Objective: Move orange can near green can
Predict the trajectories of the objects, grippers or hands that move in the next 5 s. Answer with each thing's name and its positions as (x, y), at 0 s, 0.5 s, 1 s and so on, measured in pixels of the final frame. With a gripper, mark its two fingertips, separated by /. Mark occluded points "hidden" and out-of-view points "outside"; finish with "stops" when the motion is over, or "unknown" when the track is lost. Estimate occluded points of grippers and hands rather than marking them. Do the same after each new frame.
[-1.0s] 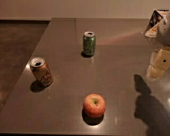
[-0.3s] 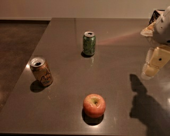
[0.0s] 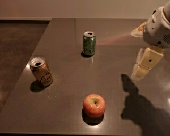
orange soda can: (41, 71) (41, 71) (41, 71) (41, 71) (41, 71) (41, 71) (41, 71) (41, 71) (41, 71) (42, 71) (46, 67)
robot gripper: (135, 79)/(131, 34) (117, 84)/(112, 39) (99, 89)/(95, 44) (82, 91)/(82, 47) (67, 88)/(70, 47) (53, 86)/(59, 47) (40, 87)/(49, 50) (36, 88)/(46, 53) (34, 85)/(44, 54) (37, 77)/(43, 61) (41, 72)/(46, 60)

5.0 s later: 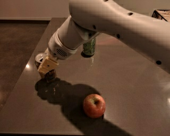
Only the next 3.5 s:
orange soda can: (46, 67) (60, 61) (75, 57) (83, 55) (90, 53) (95, 51) (96, 51) (97, 50)
robot gripper: (41, 72)/(46, 60) (56, 65)/(61, 54) (71, 60)/(75, 50) (80, 57)/(84, 47) (86, 54)/(90, 46) (91, 52)/(95, 44) (90, 54)/(96, 41) (89, 56)/(97, 38)

